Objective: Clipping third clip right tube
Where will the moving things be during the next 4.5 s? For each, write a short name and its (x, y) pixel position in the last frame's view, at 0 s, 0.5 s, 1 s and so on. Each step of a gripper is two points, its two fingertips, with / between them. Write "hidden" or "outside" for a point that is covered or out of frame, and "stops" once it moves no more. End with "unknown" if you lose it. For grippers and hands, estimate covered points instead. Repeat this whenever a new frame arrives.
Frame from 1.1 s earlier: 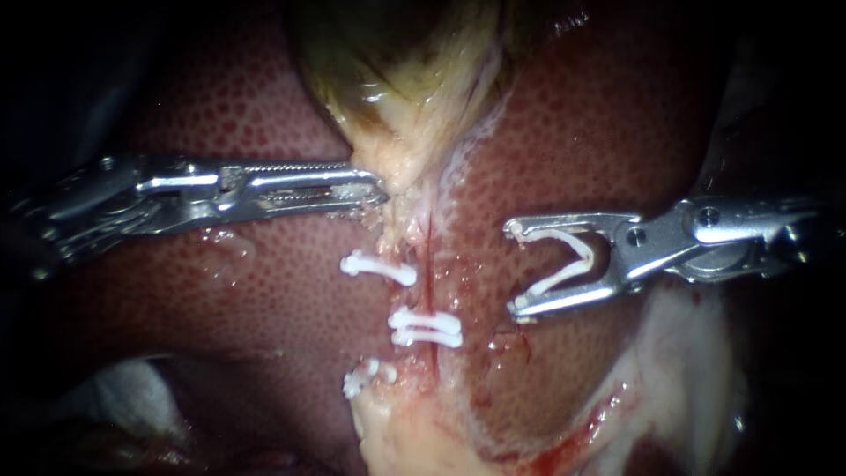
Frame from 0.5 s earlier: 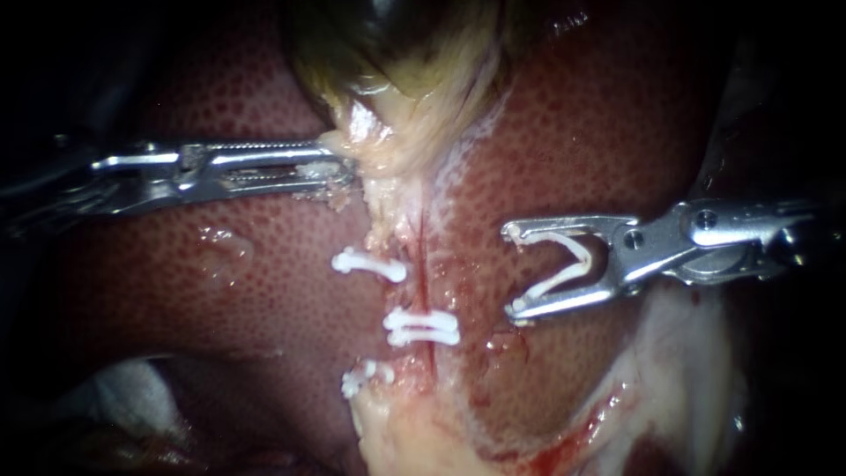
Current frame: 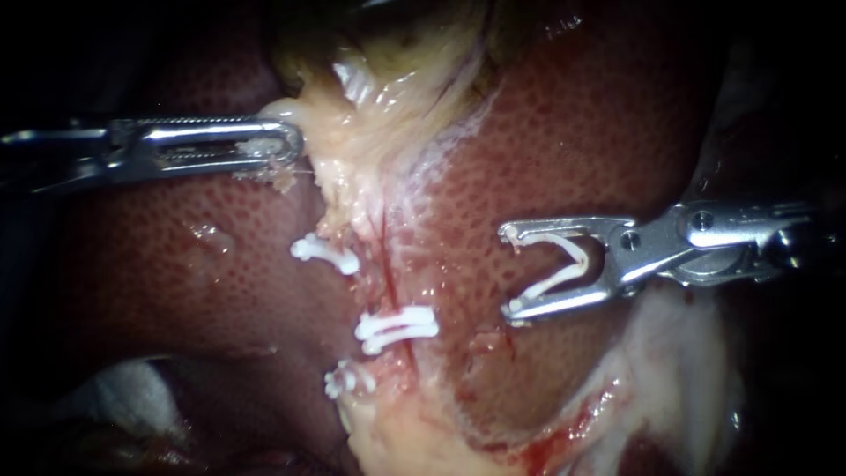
white surgical clip: (553, 268) (521, 279) (450, 282) (408, 284) (395, 285) (391, 293) (392, 282) (393, 269) (388, 270) (383, 271)
left gripper: (299, 138)/(300, 147) (290, 131)/(291, 140) (290, 131)/(291, 140) (292, 132)/(293, 141) (293, 127)/(294, 136) stops
right gripper: (501, 231)/(505, 315) (471, 242)/(472, 324) (411, 252)/(408, 322) (372, 258)/(362, 320) (359, 262)/(350, 321) (345, 275)/(346, 328) (346, 264)/(348, 314) (349, 253)/(349, 297) (344, 262)/(344, 289) (340, 270)/(340, 282)

